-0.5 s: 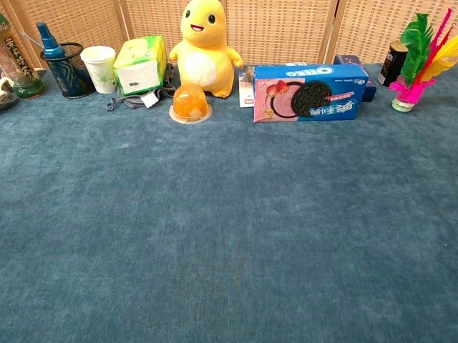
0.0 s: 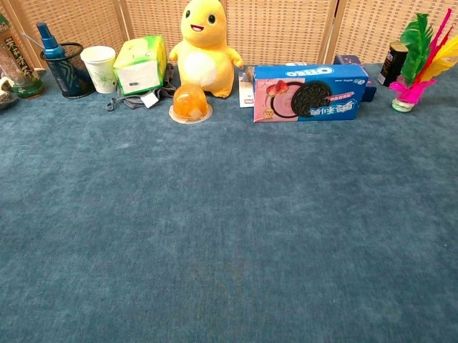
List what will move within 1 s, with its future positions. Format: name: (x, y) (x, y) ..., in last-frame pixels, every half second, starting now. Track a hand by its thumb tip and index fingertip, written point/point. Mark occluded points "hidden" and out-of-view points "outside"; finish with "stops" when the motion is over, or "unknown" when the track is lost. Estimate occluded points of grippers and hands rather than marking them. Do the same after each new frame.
five-fingered robot hand: outside (452, 101)/(395, 54) (331, 145)/(259, 122)

